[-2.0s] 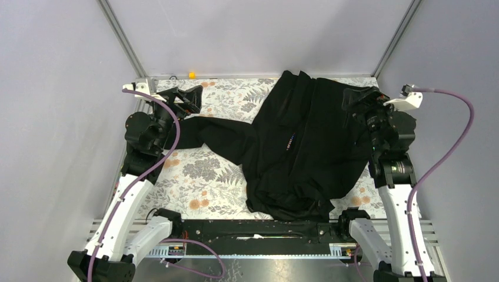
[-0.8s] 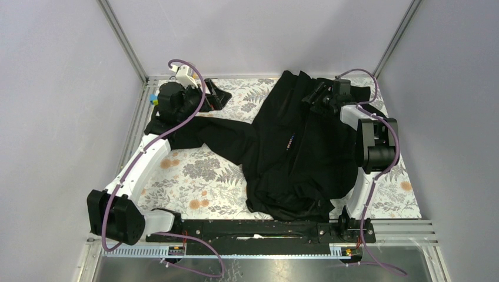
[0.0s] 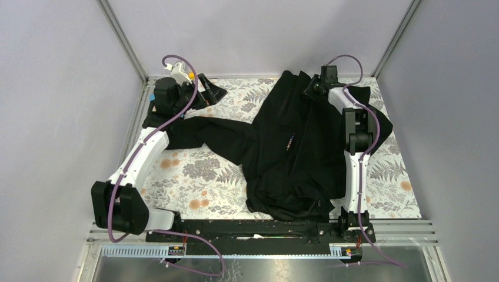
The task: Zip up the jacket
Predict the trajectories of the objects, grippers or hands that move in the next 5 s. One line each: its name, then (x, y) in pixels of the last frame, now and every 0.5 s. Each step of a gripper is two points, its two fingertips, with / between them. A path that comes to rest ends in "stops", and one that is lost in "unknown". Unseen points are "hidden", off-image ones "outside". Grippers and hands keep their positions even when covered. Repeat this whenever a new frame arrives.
robot's left gripper: (211, 96)/(227, 92) (225, 112)/(239, 104) (246, 124)/(262, 122) (254, 130)/(272, 135) (274, 97)/(293, 98) (284, 82)/(301, 82) (282, 87)/(297, 85) (286, 92)/(301, 91) (286, 93)/(301, 92) (286, 93)/(298, 90) (284, 93)/(292, 92)
robot's right gripper: (301, 94)/(303, 96) (303, 97)/(303, 97) (307, 91)/(318, 97) (310, 88)/(313, 90) (309, 90)/(309, 90) (304, 90)/(304, 90) (317, 81)/(323, 86) (316, 88)/(320, 93) (311, 85)/(311, 85) (307, 91)/(307, 91) (297, 81)/(297, 81)

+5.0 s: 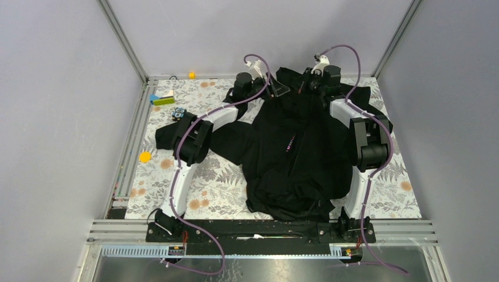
robot's left gripper: (281, 90)/(288, 88) (272, 86)/(276, 81) (271, 89)/(278, 82) (270, 90)/(273, 87) (266, 82)/(266, 82) (273, 84)/(273, 84) (278, 86)/(278, 86) stops
robot's right gripper: (291, 83)/(291, 83) (280, 87)/(280, 87) (274, 90)/(274, 90) (272, 92)/(272, 92) (276, 89)/(284, 87) (286, 81)/(292, 82) (284, 78)/(286, 79) (279, 80)/(283, 81) (284, 83)/(288, 84) (283, 84)/(286, 85) (280, 84)/(282, 85)

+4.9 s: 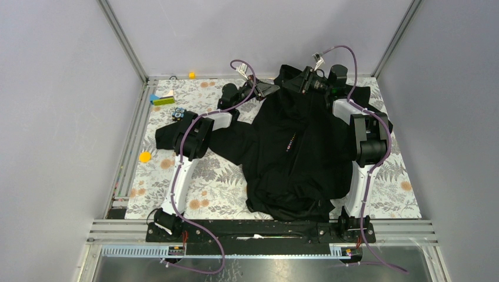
robot's right gripper: (282, 85)/(285, 86) (272, 84)/(274, 84) (291, 77)/(294, 78) (284, 81)/(287, 83) (281, 81)/(282, 82) stops

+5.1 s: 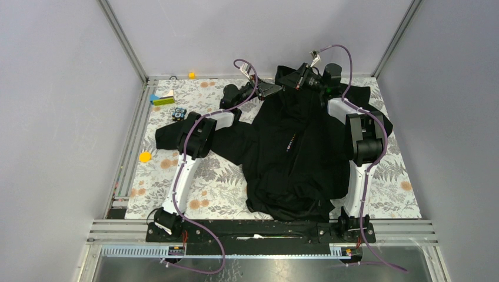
robot's right gripper: (278, 80)/(279, 81) (293, 71)/(303, 76) (317, 64)/(327, 72) (319, 82)/(332, 89) (318, 88)/(324, 89) (320, 86)/(320, 86) (313, 85)/(313, 85) (303, 118)/(304, 118) (299, 107)/(308, 105) (289, 113)/(299, 111) (290, 115)/(299, 113)

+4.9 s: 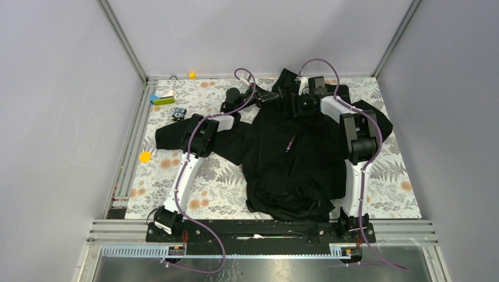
robot's right gripper: (290, 115)/(299, 113) (291, 113)/(293, 113) (295, 103)/(296, 103) (298, 97)/(298, 97) (298, 94)/(298, 94) (294, 97)/(294, 97) stops

